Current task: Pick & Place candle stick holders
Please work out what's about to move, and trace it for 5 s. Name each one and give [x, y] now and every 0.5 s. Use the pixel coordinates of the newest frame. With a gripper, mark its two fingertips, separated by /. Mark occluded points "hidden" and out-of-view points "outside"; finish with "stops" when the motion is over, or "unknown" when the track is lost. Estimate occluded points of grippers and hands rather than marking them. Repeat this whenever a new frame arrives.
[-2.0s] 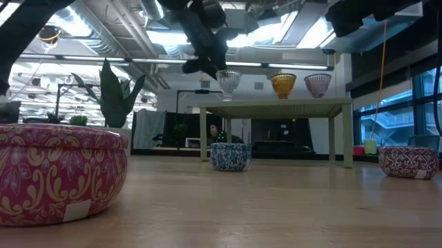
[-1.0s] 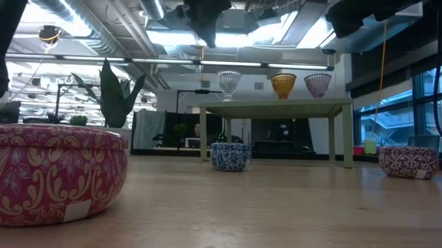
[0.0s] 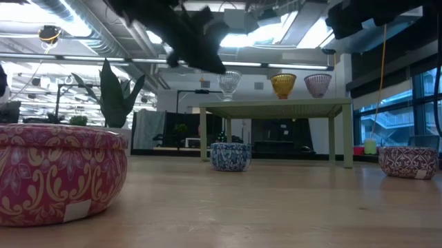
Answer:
clear glass candle holder: [229, 85] [229, 85] [229, 85] [229, 85] [235, 86] [235, 86] stops
robot's left gripper: [225, 74]/[226, 73] [227, 97]/[227, 97] [226, 98]/[226, 98] [225, 99]/[225, 99] [231, 103]/[231, 103] [229, 102]/[229, 102] [231, 107]/[231, 107] [237, 96]/[237, 96] [224, 50]/[224, 50] [166, 49]/[166, 42] [57, 30]/[57, 13]
robot's right gripper: [347, 9]/[330, 19] [347, 9]/[330, 19] [347, 9]/[330, 19] [346, 7]/[329, 17] [346, 7]/[329, 16] [346, 7]/[329, 16] [346, 7]/[329, 16] [346, 7]/[329, 17] [345, 9]/[329, 21] [306, 18]/[296, 25] [298, 15]/[290, 19]

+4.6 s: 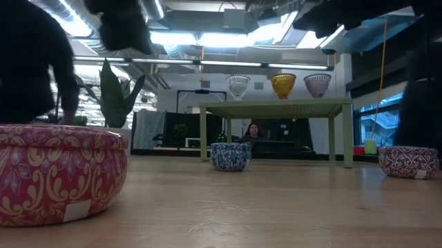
pink glass candle holder: hidden hidden hidden hidden hidden hidden hidden hidden [241, 67] [238, 79] [235, 81]
robot's left gripper: [149, 53]/[149, 43] [26, 18]/outside outside outside outside outside [97, 52]/[97, 51] [214, 53]/[214, 53] [238, 68]/[238, 68] [233, 75]/[232, 76] [231, 79]/[230, 79]
robot's right gripper: [304, 17]/[295, 23] [296, 17]/[289, 21] [292, 22]/[286, 25] [290, 14]/[284, 18] [290, 15]/[284, 18] [291, 13]/[285, 17] [291, 12]/[285, 16] [312, 18]/[304, 24] [331, 28]/[321, 36] [342, 21]/[328, 31] [343, 20]/[329, 30]

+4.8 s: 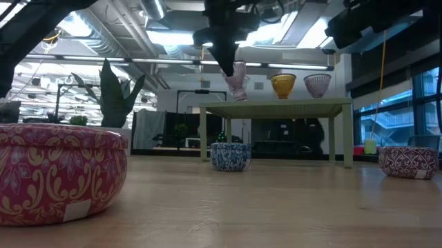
pink glass candle holder: [235, 80] [236, 81] [238, 82] [242, 82] [244, 82] [244, 82] stops
robot's left gripper: [230, 76]/[230, 76] [231, 79]/[230, 80] [233, 76]/[230, 78] [237, 71]/[233, 74] [241, 61]/[238, 65] [231, 22]/[231, 24] [204, 21]/[205, 25] [175, 17]/[179, 18] [220, 72]/[226, 72] [233, 91]/[239, 92] [238, 98]/[245, 98]

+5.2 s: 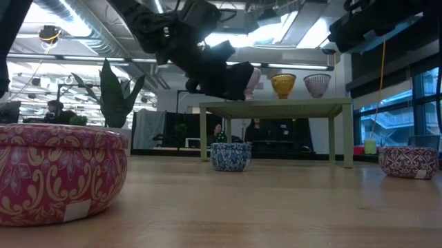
robot's left gripper: [238, 99]/[244, 99] [242, 95]/[248, 94] [241, 96]/[247, 95] [243, 91]/[249, 90] [242, 94]/[248, 94] [243, 98]/[249, 97] [243, 96]/[250, 95] [243, 96]/[249, 95] [244, 95]/[250, 95] [235, 75]/[241, 74] [233, 91]/[239, 90]
robot's right gripper: [347, 25]/[332, 36] [347, 25]/[332, 36] [346, 25]/[332, 36] [345, 23]/[330, 33] [345, 23]/[330, 33] [345, 23]/[330, 33] [344, 20]/[329, 30] [341, 15]/[326, 25] stops

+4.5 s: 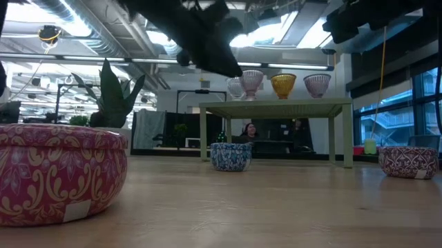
pink glass candle holder: [251, 84] [251, 84] [251, 84] [253, 84] [256, 84] [258, 85] [266, 85] stops
robot's left gripper: [235, 75]/[241, 74] [233, 91]/[239, 90] [241, 103]/[247, 103] [245, 98]/[250, 96] [245, 96]/[251, 95] [248, 96]/[254, 94] [258, 100]/[265, 99] [259, 100]/[265, 99] [255, 101]/[261, 101] [261, 98]/[268, 98] [264, 94]/[270, 93]
robot's right gripper: [341, 15]/[326, 25] [338, 14]/[323, 24] [333, 24]/[319, 33] [333, 24]/[319, 33] [330, 19]/[316, 27] [316, 27]/[307, 33] [319, 43]/[311, 49] stops

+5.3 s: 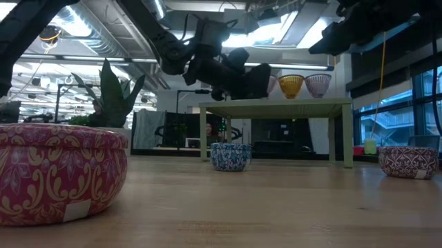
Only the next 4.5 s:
robot's left gripper: [261, 96]/[267, 95] [257, 97]/[263, 96] [260, 96]/[265, 95] [245, 97]/[251, 99] [232, 78]/[239, 79] [214, 41]/[219, 40] [200, 29]/[203, 25] [195, 12]/[198, 6] [164, 1]/outside outside
robot's right gripper: [320, 44]/[312, 50] [320, 44]/[312, 50] [320, 44]/[312, 50] [323, 50]/[316, 56] [328, 48]/[319, 56] [329, 49]/[320, 57] [369, 23]/[350, 41] outside/[348, 8] [423, 13]/[397, 38] outside

